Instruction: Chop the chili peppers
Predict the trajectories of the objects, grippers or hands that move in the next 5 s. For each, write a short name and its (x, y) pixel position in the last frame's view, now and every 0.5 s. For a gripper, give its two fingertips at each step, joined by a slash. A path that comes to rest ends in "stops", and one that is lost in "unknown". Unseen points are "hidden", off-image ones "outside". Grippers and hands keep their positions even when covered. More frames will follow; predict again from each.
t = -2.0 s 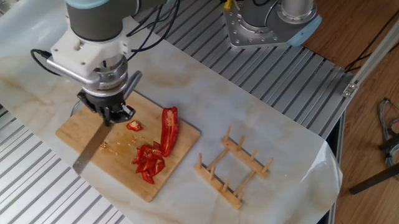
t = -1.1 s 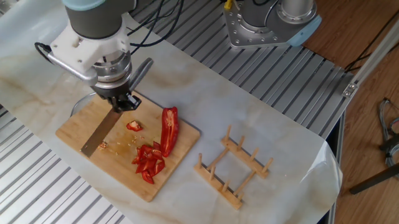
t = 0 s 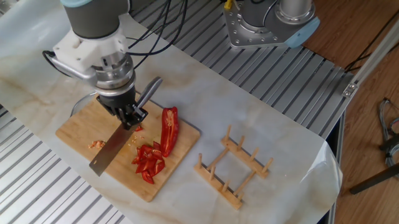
steel kitchen knife: (125, 129) (123, 134) (125, 133) (122, 129) (115, 129) (110, 129) (105, 127) (100, 126) (96, 124) (92, 123) (90, 121)
red pepper top piece: (134, 126) (134, 126) (134, 126) (131, 124) (125, 122) (121, 121) (116, 120) (110, 119) (106, 118) (102, 116) (100, 114)
gripper: (130, 126)/(130, 126) (128, 132)/(127, 132) (129, 131)/(129, 131) (126, 128)/(125, 128) (120, 127)/(120, 127) (115, 127)/(115, 127) (110, 125)/(109, 125) (105, 125)/(104, 125) (100, 124)/(100, 124) (97, 122)/(96, 122) (94, 120)/(94, 120)

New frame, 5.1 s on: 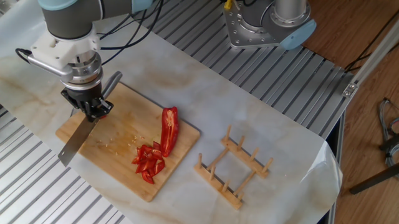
steel kitchen knife: (89, 121) (87, 120) (86, 118) (86, 121) (83, 128) (80, 134) (90, 121) (84, 107) (87, 100) (91, 94) (95, 93)
gripper: (94, 119)/(93, 119) (91, 117)/(91, 117) (91, 116)/(90, 116) (89, 118)/(89, 118) (78, 129)/(78, 129) (85, 130)/(84, 130) (94, 114)/(93, 114) (89, 102)/(88, 102) (93, 98)/(93, 98) (95, 94)/(95, 93) (99, 93)/(98, 93)

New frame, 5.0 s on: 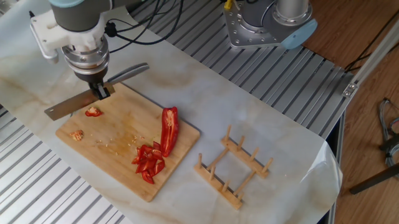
steel kitchen knife: (95, 93) (95, 96) (94, 99) (89, 105) (83, 112) (79, 112) (90, 112) (103, 113) (113, 116) (122, 121) (128, 124)
red pepper top piece: (94, 112) (94, 112) (92, 114) (87, 119) (79, 128) (77, 131) stops
gripper: (99, 93)/(99, 93) (100, 98)/(99, 98) (98, 99)/(98, 98) (92, 106)/(92, 106) (84, 116)/(84, 116) (82, 113)/(82, 112) (87, 107)/(87, 107) (108, 112)/(108, 112) (125, 118)/(125, 118) (132, 120)/(131, 119) (135, 120)/(134, 120)

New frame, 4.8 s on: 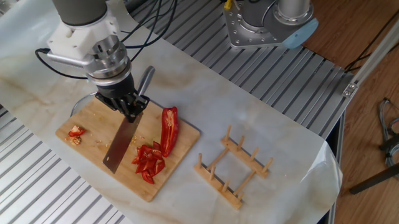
steel kitchen knife: (128, 124) (129, 125) (129, 129) (128, 131) (127, 135) stops
gripper: (133, 120)/(133, 120) (135, 121)/(134, 121) (135, 125)/(135, 125) (134, 129)/(134, 129) (134, 133)/(133, 132) (133, 135)/(133, 134) (134, 135)/(133, 135) (135, 133)/(134, 133) stops

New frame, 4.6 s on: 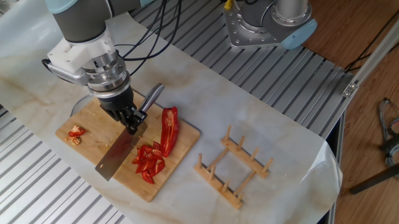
steel kitchen knife: (128, 135) (127, 135) (125, 136) (124, 135) (122, 134) (119, 132) (117, 132) (116, 131) stops
gripper: (134, 132)/(134, 132) (133, 132)/(133, 131) (132, 132)/(131, 132) (130, 132)/(130, 131) (129, 131)/(128, 130) (126, 129)/(126, 129) (124, 128)/(124, 128) (122, 128)/(122, 128) (121, 127)/(120, 127) stops

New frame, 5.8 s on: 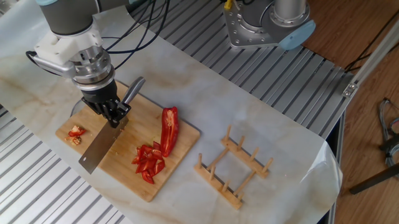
steel kitchen knife: (110, 129) (109, 128) (107, 128) (105, 127) (103, 126) (100, 125) (98, 125) (96, 126) (95, 127) (100, 132) (109, 139)
gripper: (116, 125)/(116, 125) (114, 124)/(114, 124) (113, 124)/(112, 123) (111, 123)/(110, 123) (108, 123)/(107, 123) (104, 122)/(104, 122) (99, 120)/(99, 120) (91, 119)/(91, 118) (94, 122)/(94, 121) (105, 130)/(104, 130) (116, 137)/(115, 137)

